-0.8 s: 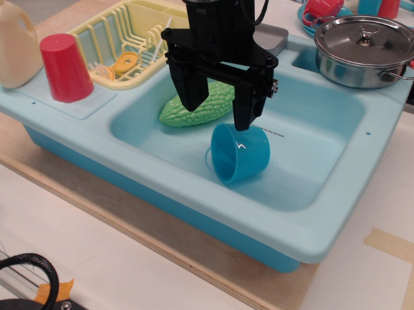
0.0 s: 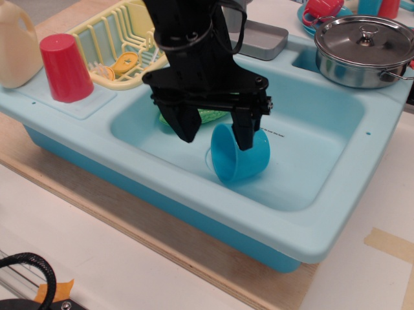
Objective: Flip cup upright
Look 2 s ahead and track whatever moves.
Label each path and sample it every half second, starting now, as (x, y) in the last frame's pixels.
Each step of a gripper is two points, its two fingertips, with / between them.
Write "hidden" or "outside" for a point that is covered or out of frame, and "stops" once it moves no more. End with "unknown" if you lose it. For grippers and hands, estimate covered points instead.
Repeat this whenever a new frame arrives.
blue plastic cup: (240, 153) (240, 153) (241, 152) (240, 146) (237, 139)
black robot gripper: (188, 141)/(245, 149) (211, 144)/(266, 142) (226, 153)/(277, 149) (237, 152)/(276, 152) (246, 144)/(268, 150)

